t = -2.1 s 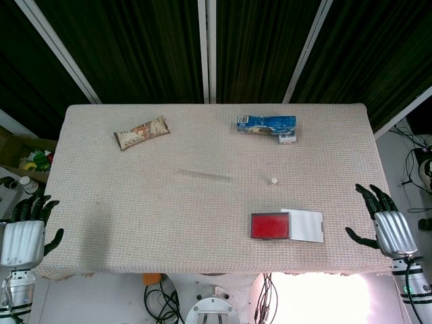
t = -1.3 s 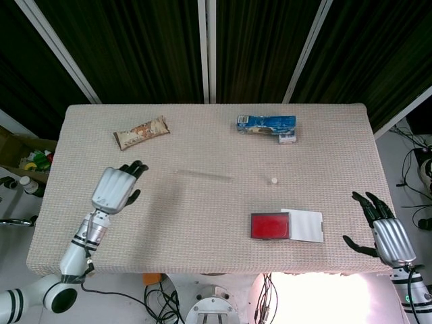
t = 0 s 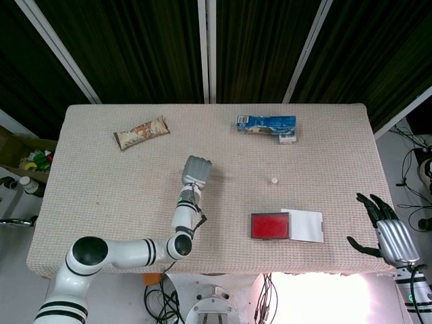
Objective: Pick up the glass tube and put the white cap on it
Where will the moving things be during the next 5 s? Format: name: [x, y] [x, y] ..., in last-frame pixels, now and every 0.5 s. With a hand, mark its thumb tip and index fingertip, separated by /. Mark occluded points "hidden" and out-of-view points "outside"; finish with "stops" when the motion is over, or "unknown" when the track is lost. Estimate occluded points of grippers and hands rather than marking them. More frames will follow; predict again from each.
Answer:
clear glass tube: [205, 176] [205, 176] [205, 176] [205, 174] [195, 168] [178, 173] [172, 178] [172, 178] stops
left robot hand: [205, 178]/[210, 167] [210, 179]/[215, 171] [211, 180]/[216, 171] [212, 178]/[217, 170] [204, 173]/[209, 160] [190, 178]/[193, 170] [184, 183]/[187, 174] stops
right robot hand: [348, 237]/[357, 194] [350, 238]/[359, 195] [350, 238]/[359, 195] [351, 238]/[360, 195] [347, 237]/[355, 194] [316, 222]/[314, 186] [288, 201]/[282, 178] [278, 188]/[273, 174] [277, 185]/[274, 175] [273, 184]/[272, 175] [273, 181]/[272, 173]

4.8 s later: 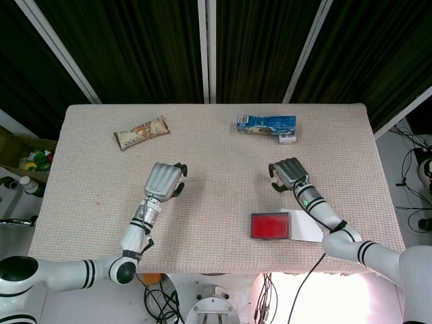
clear glass tube: [173, 179] [181, 179] [192, 180] [202, 181] [207, 181] [207, 182] [206, 182] [205, 180] [194, 180] [191, 178] [189, 178]
small white cap: [274, 180] [275, 172] [262, 164] [245, 168] [238, 170] [236, 169] [233, 170] [234, 171] [225, 176] [221, 179] [217, 176]
left robot hand: [183, 183]/[185, 176] [186, 182]/[188, 175] [198, 182]/[200, 174] [209, 183]/[210, 175] [213, 184]/[214, 176] [214, 184]/[215, 176] [214, 183]/[216, 175] [213, 183]/[215, 175] [200, 183]/[202, 175] [187, 181]/[190, 173] [180, 179]/[185, 163]
right robot hand: [273, 184]/[272, 176] [274, 176]/[273, 168] [261, 169]/[260, 160] [244, 172]/[243, 163] [238, 175]/[236, 166] [235, 173]/[234, 165] [232, 173]/[231, 165] [233, 172]/[232, 167] [250, 176]/[242, 138] [296, 184]/[296, 144] [315, 194]/[321, 154]

